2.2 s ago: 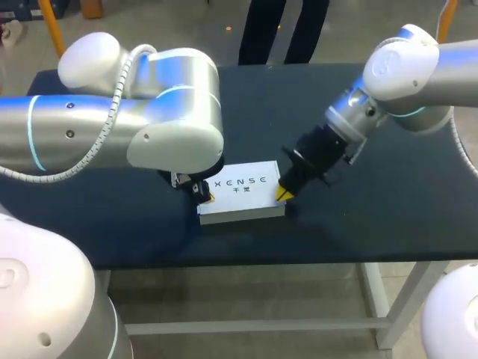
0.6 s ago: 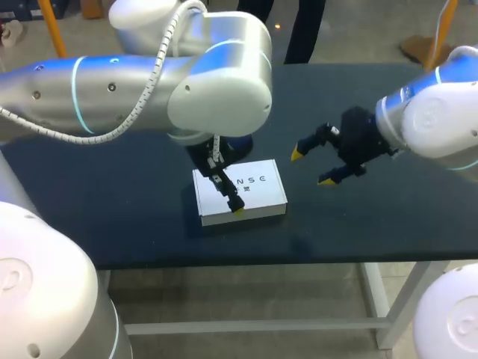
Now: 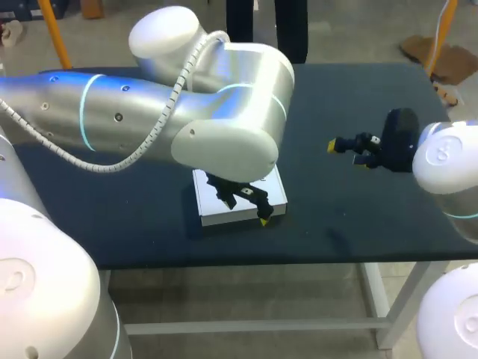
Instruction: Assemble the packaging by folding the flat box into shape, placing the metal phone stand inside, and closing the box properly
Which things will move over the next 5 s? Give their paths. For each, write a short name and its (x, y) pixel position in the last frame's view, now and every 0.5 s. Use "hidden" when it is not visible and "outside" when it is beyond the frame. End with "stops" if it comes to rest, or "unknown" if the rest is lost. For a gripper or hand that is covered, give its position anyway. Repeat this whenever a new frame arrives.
white cardboard box: (240, 192) (240, 192) (240, 192) (240, 192) (238, 188) (238, 180) (235, 167) (232, 149) (230, 133) (226, 119) (222, 107)
robot's left gripper: (247, 209) (252, 222) (248, 224) (244, 227) (243, 216) (242, 206) (240, 191) (237, 171) (236, 151) (231, 137) (224, 123)
robot's right gripper: (347, 155) (357, 151) (363, 142) (363, 137) (363, 131) stops

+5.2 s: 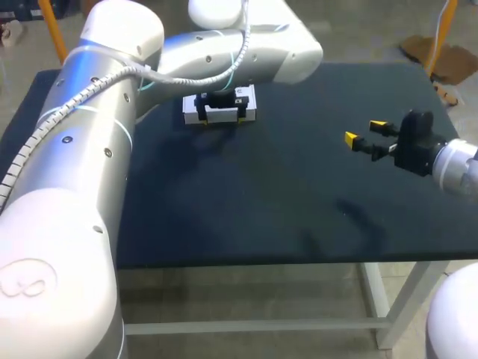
robot's left gripper: (222, 117) (223, 113) (215, 111) (204, 111) (197, 110) (187, 112) (183, 108) (182, 105) (181, 102) (176, 96) (176, 92)

